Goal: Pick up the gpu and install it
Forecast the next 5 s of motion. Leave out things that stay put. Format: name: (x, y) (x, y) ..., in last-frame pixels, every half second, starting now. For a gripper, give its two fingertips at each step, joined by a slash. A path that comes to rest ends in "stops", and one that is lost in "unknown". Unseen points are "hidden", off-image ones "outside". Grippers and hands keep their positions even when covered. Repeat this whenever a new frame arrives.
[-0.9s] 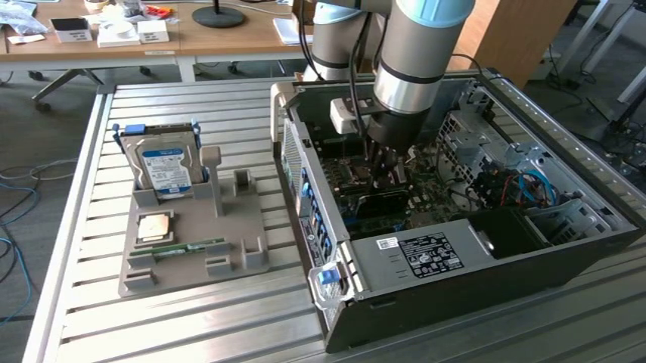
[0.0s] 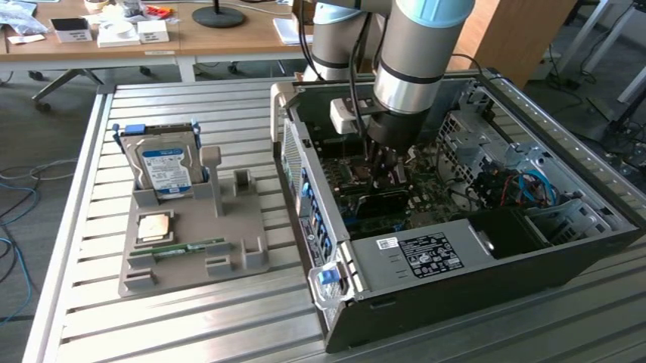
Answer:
gripper: (373, 192)/(373, 192) (373, 192)/(373, 192) (373, 192)/(373, 192) (373, 192)/(373, 192) (373, 192)/(373, 192) (373, 192)/(373, 192) (373, 192)/(373, 192) (374, 189)/(374, 189) (375, 186)/(375, 186) (376, 181)/(377, 181) (378, 174)/(378, 174)

